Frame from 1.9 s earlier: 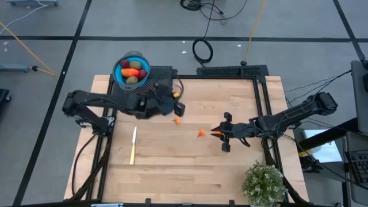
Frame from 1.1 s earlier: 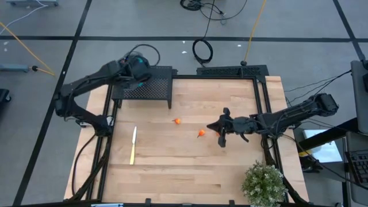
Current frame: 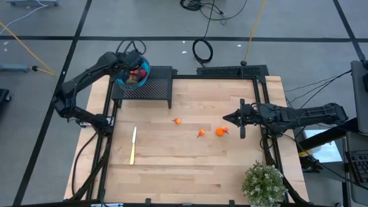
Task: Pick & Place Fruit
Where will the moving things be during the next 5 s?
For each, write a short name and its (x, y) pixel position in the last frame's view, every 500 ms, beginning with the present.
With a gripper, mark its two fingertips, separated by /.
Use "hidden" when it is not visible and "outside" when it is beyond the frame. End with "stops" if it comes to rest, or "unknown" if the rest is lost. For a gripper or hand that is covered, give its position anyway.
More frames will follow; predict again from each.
robot's left gripper: (118, 72)/(122, 73) (121, 72)/(125, 74) (121, 72)/(129, 74) (130, 69)/(139, 72) (157, 83)/(162, 88) (175, 102)/(176, 104) (180, 114)/(180, 114) (180, 117)/(181, 118) (179, 119)/(179, 119) (164, 116)/(164, 117) (160, 115)/(160, 116)
robot's right gripper: (223, 118)/(223, 118) (223, 117)/(223, 117) (223, 117)/(223, 117) (223, 118)/(223, 118) (222, 130)/(222, 130) (220, 139)/(220, 138) (220, 143)/(219, 138) (220, 140)/(218, 130) (220, 136)/(218, 126) (219, 137)/(217, 128) (218, 136)/(217, 129)

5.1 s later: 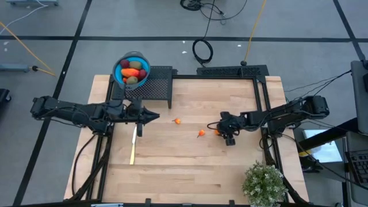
small orange tangerine: (218, 131) (218, 119) (218, 108) (228, 113) (252, 112) (240, 113) (214, 116) (206, 117) (204, 118) stops
robot's left gripper: (160, 115)/(160, 116) (160, 116)/(160, 117) (160, 116)/(160, 117) (160, 116)/(160, 117) (160, 116)/(160, 117) (160, 117)/(160, 118) (167, 114)/(168, 116) (179, 112)/(181, 116) (194, 113)/(197, 118) (200, 115)/(204, 120) (198, 114)/(203, 118)
robot's right gripper: (217, 135)/(216, 129) (205, 127)/(205, 122) (214, 110)/(214, 104) (225, 120)/(222, 112) (252, 115)/(252, 105) (242, 116)/(240, 108) (213, 120)/(211, 113) (203, 121)/(203, 115) (200, 122)/(200, 115) stops

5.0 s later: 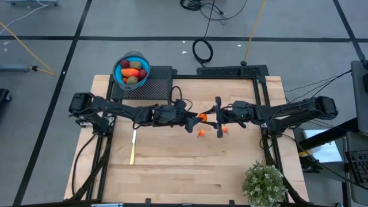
small orange tangerine: (202, 118) (202, 117) (202, 113) (202, 112) (202, 114) (202, 114) (196, 111) (183, 100) (170, 90) (157, 83) (145, 75)
robot's left gripper: (198, 114)/(203, 118) (200, 110)/(204, 114) (200, 111)/(204, 115) (200, 110)/(204, 114) (200, 111)/(203, 113) (201, 113)/(203, 114) (201, 114)/(202, 115) (190, 102)/(192, 104) (166, 89)/(169, 90) (158, 84)/(160, 88) (146, 75)/(148, 78)
robot's right gripper: (200, 122)/(200, 115) (200, 121)/(200, 115) (199, 116)/(199, 110) (199, 116)/(200, 110) (199, 117)/(200, 110) (199, 118)/(200, 111) (203, 121)/(205, 110) (214, 115)/(215, 109) (222, 111)/(222, 111) (226, 113)/(226, 113) (237, 112)/(237, 112)

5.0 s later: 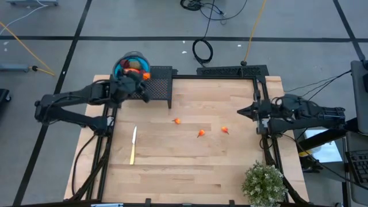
small orange tangerine: (145, 75) (133, 74) hidden hidden hidden (122, 76) hidden (122, 76) stops
robot's left gripper: (146, 75)/(148, 78) (132, 76)/(135, 77) (122, 74)/(125, 74) (122, 74)/(126, 74) (122, 74)/(127, 74) (121, 69)/(129, 71) (136, 81)/(142, 84) (149, 86)/(154, 92) (153, 90)/(157, 97) (150, 93)/(153, 100) (142, 93)/(144, 100)
robot's right gripper: (237, 112)/(237, 112) (240, 112)/(240, 112) (240, 112)/(240, 112) (240, 112)/(240, 112) (240, 112)/(240, 112) (240, 112)/(240, 112) (235, 118)/(235, 117) (225, 125)/(225, 125) (222, 128)/(222, 128) (225, 131)/(225, 129) (226, 136)/(227, 127)

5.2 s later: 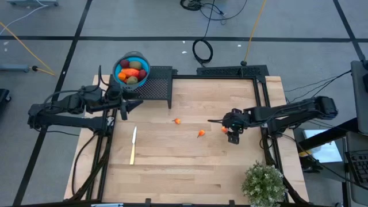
small orange-red cherry: (225, 129) (225, 129) (224, 128) (217, 126) (210, 124) (212, 116) (211, 109) (200, 111) (194, 115) stops
robot's left gripper: (141, 94)/(144, 100) (141, 94)/(144, 101) (141, 93)/(144, 100) (141, 93)/(144, 100) (149, 97)/(150, 102) (167, 99)/(166, 104) (179, 103)/(179, 106) (187, 107)/(189, 108) (190, 111)/(193, 111) stops
robot's right gripper: (226, 134)/(227, 126) (225, 136)/(227, 128) (225, 133)/(226, 129) (225, 132)/(225, 132) (211, 127)/(211, 127) (211, 114)/(211, 114) (208, 107)/(208, 107) (200, 108)/(200, 108) (192, 110)/(192, 110) (194, 110)/(194, 110) (196, 113)/(196, 113)

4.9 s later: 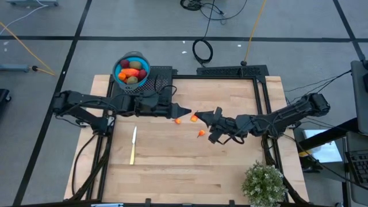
small orange-red cherry: (194, 118) (195, 116) (192, 118) (191, 116) (191, 114) (191, 114) (191, 114) (191, 114) (189, 111) (186, 106) (183, 102)
robot's left gripper: (188, 110)/(191, 110) (190, 114)/(193, 114) (193, 116)/(196, 116) (193, 119)/(196, 120) (194, 115)/(196, 116) (193, 117)/(196, 117) (194, 117)/(196, 118) (194, 118)/(195, 118) (194, 120)/(195, 120) (193, 117)/(194, 117) (182, 100)/(184, 101)
robot's right gripper: (195, 113)/(195, 113) (196, 113)/(196, 113) (193, 114)/(193, 114) (192, 110)/(192, 110) (192, 111)/(192, 111) (192, 111)/(192, 111) (192, 111)/(192, 111) (192, 111)/(192, 110) (192, 113)/(192, 110) (199, 104)/(200, 101) (207, 104)/(208, 101)

